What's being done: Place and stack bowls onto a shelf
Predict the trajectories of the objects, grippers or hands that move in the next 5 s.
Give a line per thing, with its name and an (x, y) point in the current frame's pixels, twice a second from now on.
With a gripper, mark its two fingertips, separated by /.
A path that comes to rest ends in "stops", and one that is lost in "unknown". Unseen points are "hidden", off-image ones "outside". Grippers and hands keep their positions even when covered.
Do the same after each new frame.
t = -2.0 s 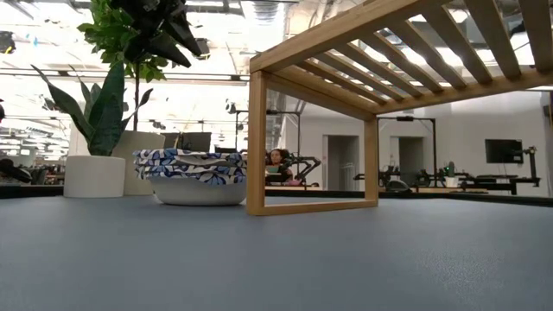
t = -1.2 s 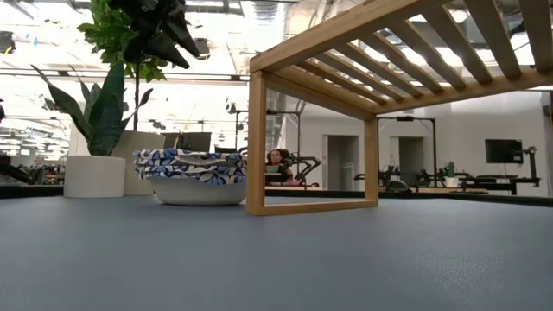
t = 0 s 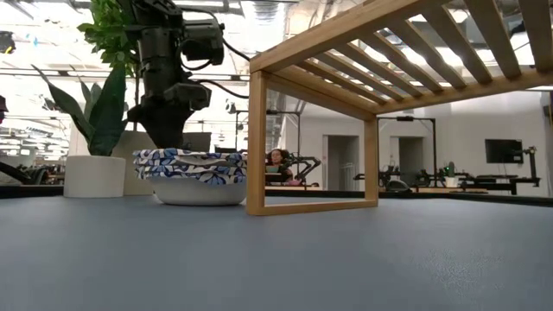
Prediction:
white bowl with blue patterned rim: (198, 170) (200, 168) (221, 140) (213, 141) (214, 152) (215, 155) (215, 155) (208, 151) (209, 130) (264, 40) (283, 17)
robot's left gripper: (169, 158)/(176, 157) (169, 156)/(169, 156) (201, 105)/(201, 105) (227, 50)/(227, 50) (204, 82)/(206, 81) (207, 113)/(211, 107) (213, 139)/(213, 134) (211, 141)/(211, 140) (213, 112)/(213, 112) (254, 23)/(254, 23) (265, 6)/(265, 6)
robot's right gripper: outside outside outside/(461, 19) (344, 32)/(354, 44) (321, 59)/(329, 70) (325, 56)/(333, 68) (325, 57)/(333, 69) (326, 57)/(334, 69) (326, 63)/(337, 75) (342, 45)/(352, 58) (330, 28)/(337, 43)

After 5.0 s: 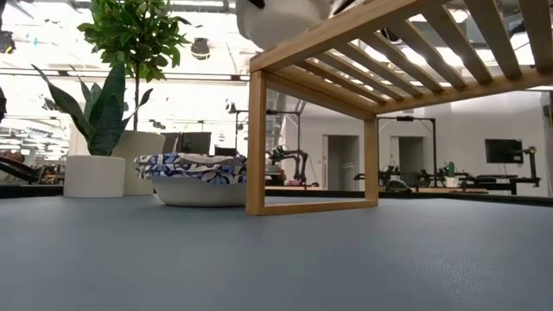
white bowl with blue patterned rim: (283, 17) (296, 17) (293, 18) (302, 13) (333, 11) (376, 20) (401, 33) stops
robot's left gripper: (265, 6)/(265, 6) (277, 11)/(277, 11) (281, 10)/(281, 11) outside outside outside outside outside (203, 27)/(203, 14) (189, 101)/(182, 93) (195, 122)/(184, 115)
robot's right gripper: (330, 28)/(337, 43) (322, 32)/(329, 48) (323, 43)/(323, 44) (329, 51)/(329, 51) (381, 37)/(381, 38) (402, 66)/(402, 66) (410, 74)/(415, 81) (411, 43)/(426, 67) (413, 25)/(425, 51) stops

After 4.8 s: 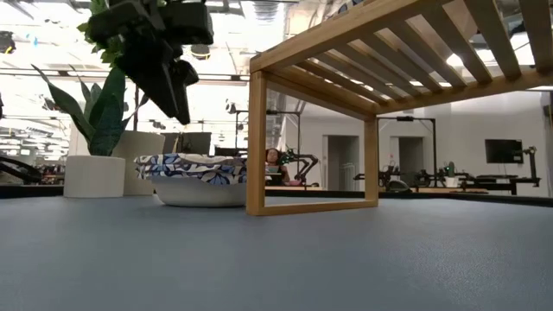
white bowl with blue floral rim: (200, 177) (200, 177) (200, 177) (200, 177) (198, 177) (195, 156) (194, 114) (219, 74) (251, 35) (278, 4) (284, 2)
robot's left gripper: (189, 123)/(179, 116) (192, 136)/(179, 130) (189, 148)/(174, 143) (186, 164)/(175, 161) (181, 163)/(181, 163) (185, 139)/(184, 139) (188, 91)/(188, 91) (227, 11)/(227, 11) outside outside outside
robot's right gripper: (415, 26)/(425, 51) (415, 26)/(425, 51) (415, 26)/(425, 51) (415, 26)/(425, 51) (415, 26)/(424, 51) (415, 26)/(424, 51) (400, 25)/(410, 49) (372, 23)/(381, 46) (329, 4)/(331, 30) (313, 5)/(314, 32) (315, 20)/(315, 20)

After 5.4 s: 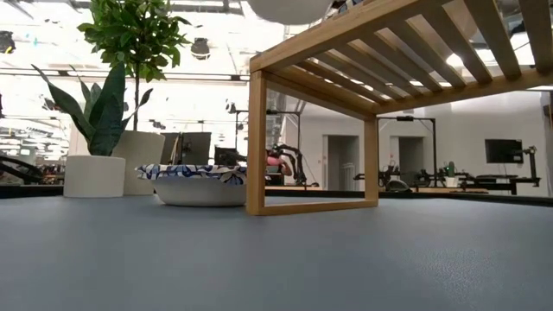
white bowl with blue floral rim: (289, 1) (331, 1) (358, 5) (374, 13) (391, 21) stops
robot's left gripper: outside outside outside outside outside outside (223, 0)/outside (207, 44)/(211, 40) (181, 128)/(187, 125) (164, 164)/(171, 162) (171, 167)/(171, 167)
robot's right gripper: (324, 15)/(324, 16) outside (409, 15)/(409, 16) (409, 29)/(410, 30) (425, 46)/(426, 49) (428, 50)/(435, 63) (437, 27)/(449, 52) (444, 30)/(456, 54) stops

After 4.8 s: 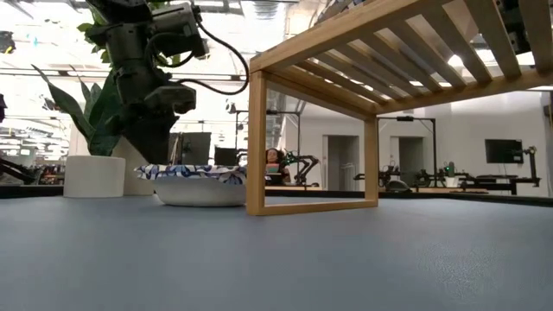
white bowl with blue patterned rim: (200, 183) (200, 183) (200, 183) (203, 183) (216, 182) (223, 174) (230, 151) (246, 101) (265, 49) (288, 8) (291, 3)
white bowl with blue patterned rim: (201, 187) (201, 187) (201, 187) (204, 188) (215, 189) (222, 188) (225, 186) (214, 187) stops
robot's left gripper: (162, 170)/(165, 169) (172, 164)/(172, 164) (142, 156)/(151, 154) (155, 178)/(169, 175) (163, 174)/(172, 171) (175, 163)/(176, 163) (191, 124)/(191, 124) (213, 71)/(213, 71) (231, 16)/(231, 16) outside outside
robot's right gripper: (445, 30)/(454, 55) (442, 33)/(452, 57) (441, 34)/(451, 58) (440, 34)/(450, 59) (441, 35)/(450, 59) (441, 35)/(450, 59) (434, 35)/(442, 59) (403, 34)/(405, 57) (359, 41)/(363, 59) (331, 27)/(335, 47) (317, 25)/(321, 45)

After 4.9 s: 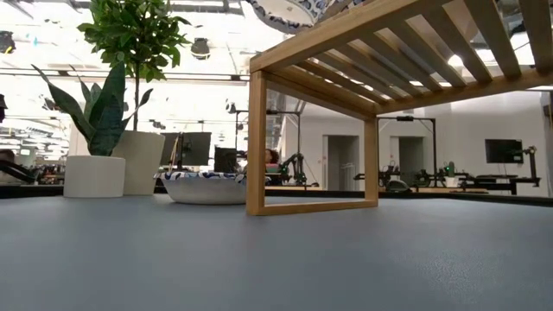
white bowl with blue patterned rim: (290, 3) (292, 3) hidden hidden hidden hidden hidden hidden hidden hidden (368, 3)
robot's left gripper: outside outside outside (235, 5)/outside (215, 20)/(226, 8) (214, 25)/(224, 14) (214, 27)/(224, 16) (214, 27)/(224, 16) (217, 25)/(227, 14) (218, 24)/(227, 12) (220, 22)/(227, 8)
robot's right gripper: (320, 24)/(323, 44) (318, 31)/(319, 37) (322, 30)/(322, 30) (380, 14)/(380, 15) (439, 27)/(440, 28) (435, 41)/(436, 43) (445, 29)/(447, 36) (445, 28)/(446, 35) (434, 25)/(436, 32) (440, 18)/(442, 25) (429, 27)/(432, 33)

